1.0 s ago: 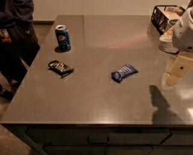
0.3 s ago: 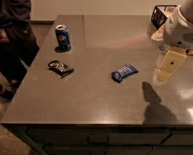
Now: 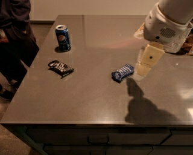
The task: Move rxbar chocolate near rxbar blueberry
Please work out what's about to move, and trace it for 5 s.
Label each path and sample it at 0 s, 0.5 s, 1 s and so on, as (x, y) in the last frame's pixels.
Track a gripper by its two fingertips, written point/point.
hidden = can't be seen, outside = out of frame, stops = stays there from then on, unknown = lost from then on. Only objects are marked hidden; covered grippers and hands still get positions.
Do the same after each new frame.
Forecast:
black chocolate RXBAR: (61, 69) (61, 69) (61, 69) (61, 69) (61, 69) (61, 69) (61, 69) (61, 69) (62, 69) (74, 63) (89, 61)
robot gripper: (138, 78)/(135, 35) (106, 80)/(110, 37) (79, 84)/(86, 42) (62, 87)/(71, 47) (53, 85)/(64, 48) (50, 85)/(62, 50) (50, 84)/(61, 53) (54, 78)/(60, 59) (57, 73)/(60, 64) (69, 66)/(72, 59) (83, 64)/(86, 57)

